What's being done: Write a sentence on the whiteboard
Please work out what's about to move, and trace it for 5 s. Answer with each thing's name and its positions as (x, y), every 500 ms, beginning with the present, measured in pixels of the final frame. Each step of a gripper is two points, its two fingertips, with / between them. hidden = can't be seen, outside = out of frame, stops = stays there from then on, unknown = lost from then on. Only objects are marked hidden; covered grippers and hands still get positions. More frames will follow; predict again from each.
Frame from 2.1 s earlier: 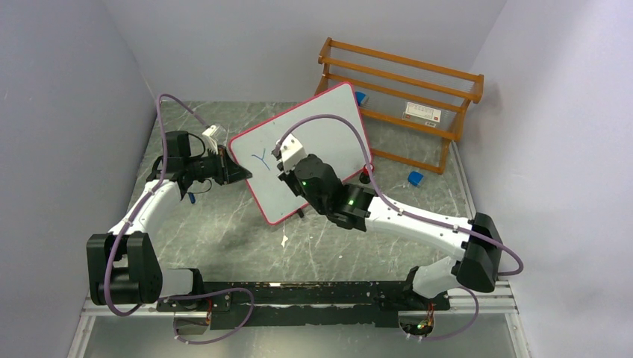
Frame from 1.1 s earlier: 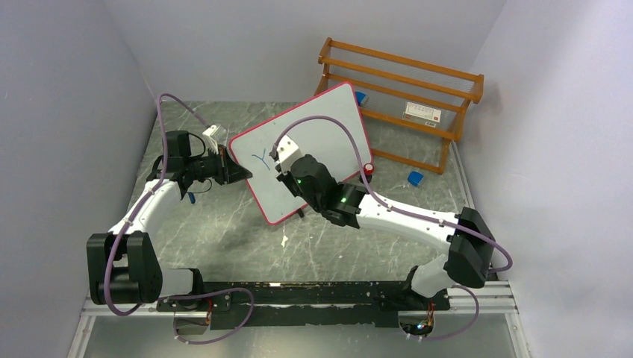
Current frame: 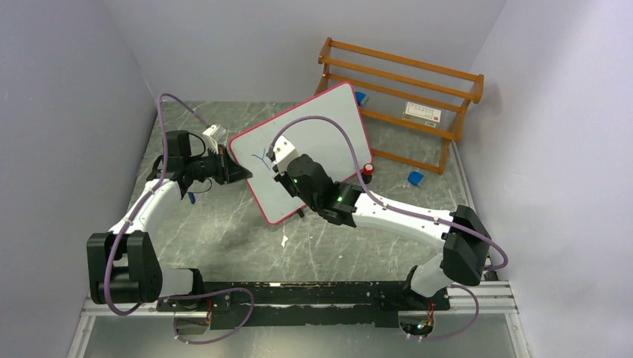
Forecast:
white marker pen: (278, 167) (278, 168) (280, 170) (282, 169) (282, 167) (280, 166) (279, 166) (279, 167) (288, 163) stops
robot's right gripper: (284, 171)/(286, 169) (285, 174)/(287, 172) (288, 175)/(290, 173) (291, 172)/(294, 170) (290, 169)/(292, 167) (288, 168)/(290, 166) (286, 169)/(288, 167) (284, 170)/(286, 168) (294, 163)/(297, 161) stops

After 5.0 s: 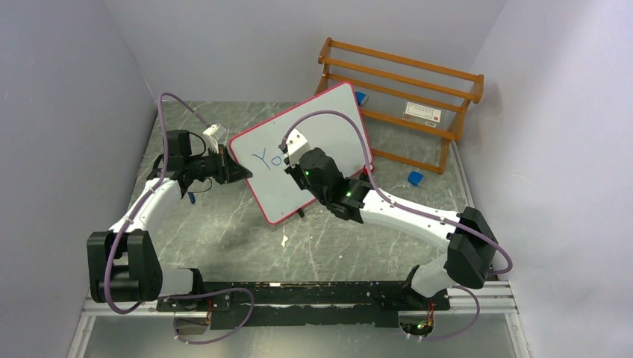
white marker pen: (290, 162) (290, 162) (292, 164) (293, 165) (295, 163) (295, 162) (294, 160) (295, 162) (296, 164) (298, 164) (311, 154)
robot's right gripper: (294, 164)/(296, 162) (294, 165)/(296, 163) (296, 169)/(299, 167) (299, 169)/(302, 167) (299, 165)/(302, 164) (298, 163)/(301, 161) (298, 162)/(300, 161) (300, 165)/(302, 163) (301, 167)/(303, 165) (303, 167)/(305, 165) (314, 155)/(316, 154)

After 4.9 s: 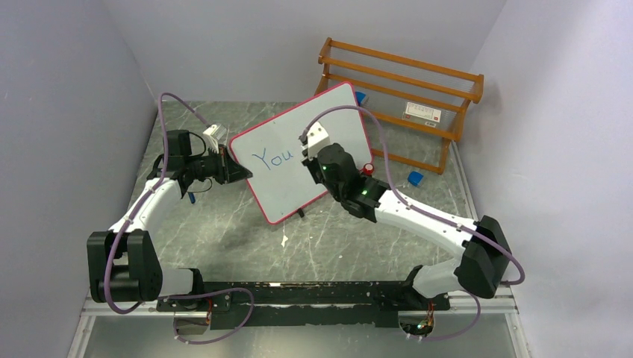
white marker pen: (310, 154) (318, 149) (316, 149) (315, 149) (313, 150) (313, 151) (313, 154) (313, 156) (316, 156) (323, 154) (322, 152)

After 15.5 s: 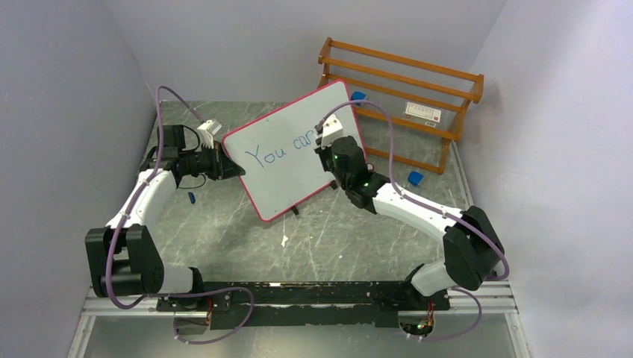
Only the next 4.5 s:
white marker pen: (322, 145) (325, 148) (329, 150) (319, 164) (303, 181) (294, 191) (287, 196) (283, 196) (280, 195) (277, 194)
robot's right gripper: (322, 146)/(324, 145) (325, 151)/(327, 150) (327, 154)/(330, 153) (320, 160)/(323, 159) (303, 183)/(305, 181) (295, 194)/(297, 192) (291, 195)/(293, 193) (290, 195)/(292, 193) (288, 194)/(291, 192) (283, 192)/(286, 190)

